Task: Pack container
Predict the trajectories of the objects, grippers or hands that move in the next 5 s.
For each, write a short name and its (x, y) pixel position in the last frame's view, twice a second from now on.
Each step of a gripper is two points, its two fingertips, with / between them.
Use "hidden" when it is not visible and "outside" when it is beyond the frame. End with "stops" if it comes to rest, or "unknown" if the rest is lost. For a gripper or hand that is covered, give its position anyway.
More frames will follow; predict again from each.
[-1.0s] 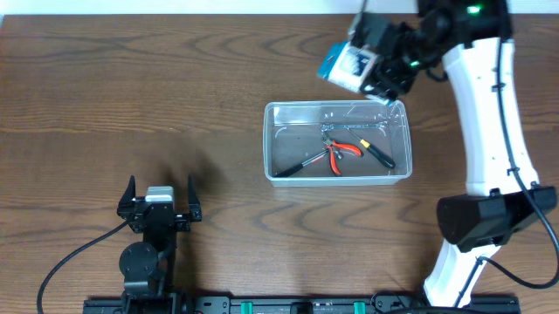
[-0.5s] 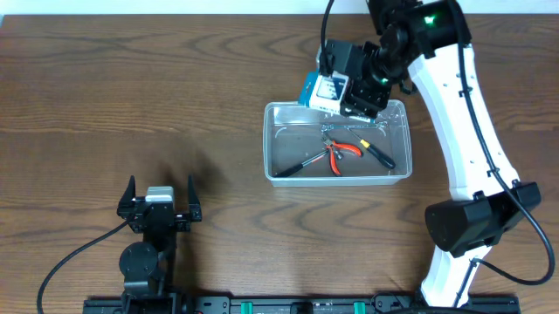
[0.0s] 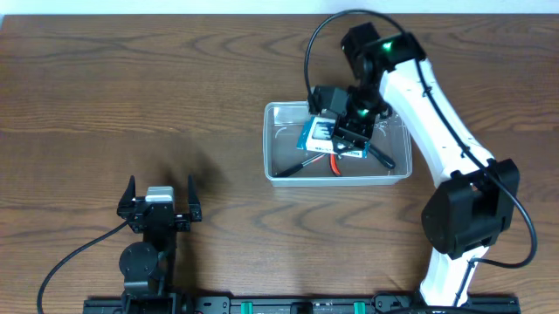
blue and white box: (334, 140) (333, 147) (332, 154) stops
robot's right gripper: (337, 151)/(343, 126) (330, 163)/(337, 133) (330, 130)/(349, 96) (432, 51)/(498, 34) (467, 148)/(533, 152) (429, 200)/(486, 193) (416, 208)/(469, 197) (426, 197)/(485, 182) (433, 177)/(499, 167) (423, 168)/(487, 160) (421, 167)/(482, 161)

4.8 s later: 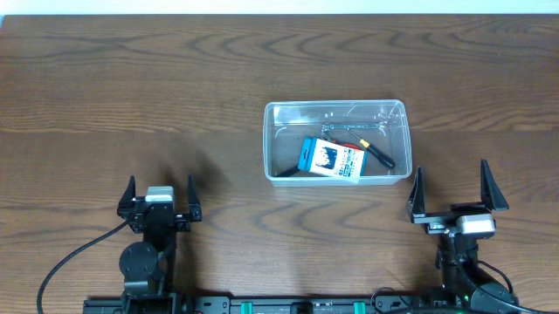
robot's right gripper: (420, 168)/(481, 161) (412, 168)/(467, 161) (405, 175)/(453, 171) stops

